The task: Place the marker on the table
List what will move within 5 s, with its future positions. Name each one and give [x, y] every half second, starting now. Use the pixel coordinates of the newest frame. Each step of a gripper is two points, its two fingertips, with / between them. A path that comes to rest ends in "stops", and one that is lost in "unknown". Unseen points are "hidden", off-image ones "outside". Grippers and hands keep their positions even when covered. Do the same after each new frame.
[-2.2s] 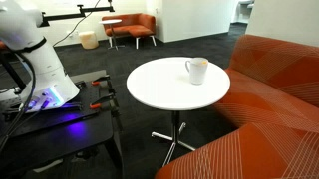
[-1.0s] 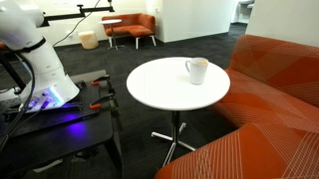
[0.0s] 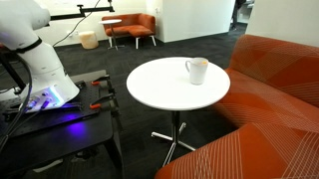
gripper: outside outside outside outside [186, 5]/[193, 3] [188, 25]/[191, 19] [190, 37]/[193, 31] [193, 44]/[195, 39] [196, 49]/[198, 44] [198, 54]/[199, 50] [198, 58]/[199, 54]

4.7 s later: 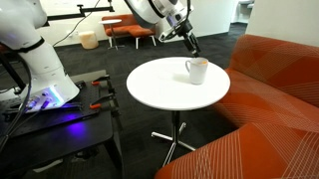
gripper: [198, 56]/[199, 52] [198, 59]/[199, 55] [200, 60]/[201, 56] [202, 61]/[202, 58] [203, 62]/[203, 59] [203, 61]/[203, 59] [201, 63]/[201, 61] [202, 64]/[202, 62] [201, 62]/[200, 60] [203, 59]/[201, 57] [203, 58]/[200, 56]

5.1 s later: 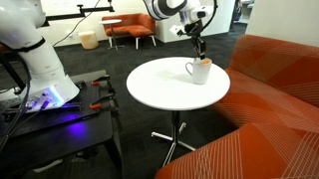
orange marker: [201, 71] [201, 71] [201, 71] [201, 71] [201, 71] [201, 71] [201, 71] [201, 71] [201, 71] [201, 69] [199, 62]
gripper: [203, 58]/[201, 56] [204, 60]/[201, 58] [202, 61]/[199, 59] [204, 60]/[201, 58] [206, 60]/[202, 58] [206, 62]/[203, 60] [206, 64]/[204, 62] [206, 64]/[204, 63] [206, 64]/[204, 63] [205, 60]/[203, 59] [202, 51]/[200, 51]

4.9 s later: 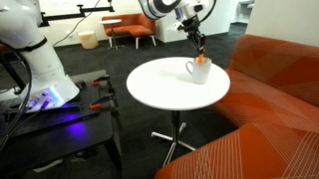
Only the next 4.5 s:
orange marker: [199, 64] [199, 48] [194, 31] [181, 32] [172, 35] [166, 40] [165, 44] [164, 48] [164, 54] [167, 63]
gripper: [202, 53]/[201, 52] [200, 36]/[198, 36] [194, 20]/[192, 20] [180, 22]/[178, 22] [173, 26]/[172, 25] [167, 30]/[167, 30] [167, 34]/[167, 33] [166, 42]/[166, 41] [167, 47]/[167, 46] [168, 48]/[169, 47]

